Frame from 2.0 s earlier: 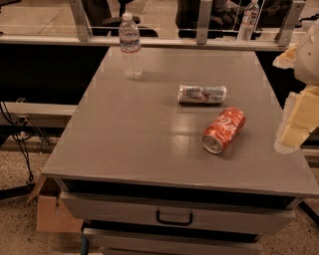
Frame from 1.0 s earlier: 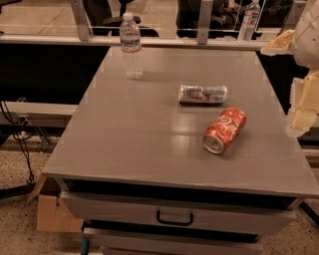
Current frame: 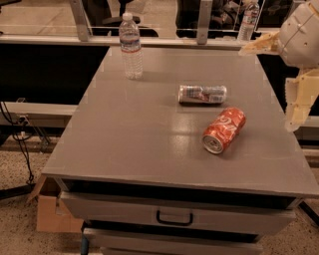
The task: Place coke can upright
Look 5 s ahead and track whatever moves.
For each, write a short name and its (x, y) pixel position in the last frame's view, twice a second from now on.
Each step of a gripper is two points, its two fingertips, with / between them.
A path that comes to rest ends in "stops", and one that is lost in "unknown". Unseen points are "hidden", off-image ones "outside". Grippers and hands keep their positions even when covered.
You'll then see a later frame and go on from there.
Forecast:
red coke can: (224, 130) (224, 130) (224, 130) (224, 130) (224, 130) (225, 131) (226, 131) (234, 129) (243, 108) (242, 102) (240, 105)
robot gripper: (239, 53)/(290, 129) (223, 71)/(277, 145) (207, 86)/(267, 154) (203, 94)/(267, 156) (202, 102)/(268, 159) (205, 112)/(256, 155) (209, 123)/(245, 151) (219, 120)/(242, 140) (229, 98)/(247, 120) (232, 88)/(240, 114) (236, 88)/(235, 116)

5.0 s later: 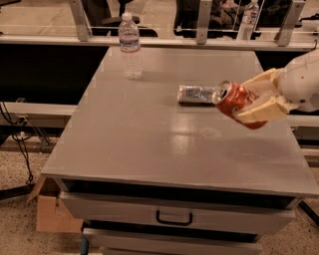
red coke can: (240, 105) (234, 96) (234, 88) (231, 90) (227, 92) (222, 98) (218, 105) (216, 111) (214, 119) (214, 124) (214, 128)
robot gripper: (236, 88)/(235, 116) (237, 79)/(228, 106) (239, 72)/(226, 99) (237, 75)/(223, 99) (234, 82)/(218, 99) (230, 88)/(212, 104) (227, 94)/(208, 111) (225, 100)/(206, 118) (224, 109)/(204, 125) (224, 114)/(203, 129) (238, 119)/(206, 141)

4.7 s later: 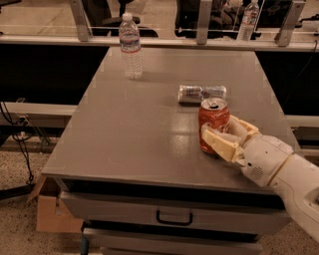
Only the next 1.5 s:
red coke can: (214, 126) (215, 129) (215, 132) (216, 133)
robot gripper: (224, 116)/(203, 130) (245, 120)/(208, 146) (266, 124)/(213, 161) (280, 126)/(216, 171)

